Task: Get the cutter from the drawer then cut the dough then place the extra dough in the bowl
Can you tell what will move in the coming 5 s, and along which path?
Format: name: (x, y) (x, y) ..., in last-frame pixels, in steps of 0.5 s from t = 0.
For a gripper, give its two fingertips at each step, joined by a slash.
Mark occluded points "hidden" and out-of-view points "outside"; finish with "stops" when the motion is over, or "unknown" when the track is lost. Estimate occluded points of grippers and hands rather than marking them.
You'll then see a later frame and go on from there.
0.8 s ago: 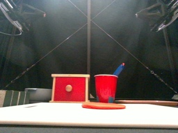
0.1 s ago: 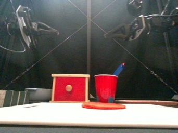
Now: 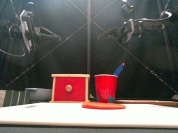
red drawer with wooden knob: (70, 89) (70, 89) (70, 89) (70, 89) (70, 89) (70, 89) (70, 89) (69, 89) (69, 89) (67, 89) (65, 88)
left gripper: (60, 38)/(60, 41) (72, 55)/(71, 57) (71, 59)/(70, 62) (68, 68)/(63, 77) (74, 82)/(66, 91) (75, 86)/(68, 95) (76, 89)/(70, 96) (75, 89)/(71, 94) (74, 89)/(70, 94) (73, 89)/(68, 95) (72, 89)/(66, 95)
right gripper: (98, 37)/(98, 39) (69, 59)/(70, 61) (63, 74)/(64, 75) stops

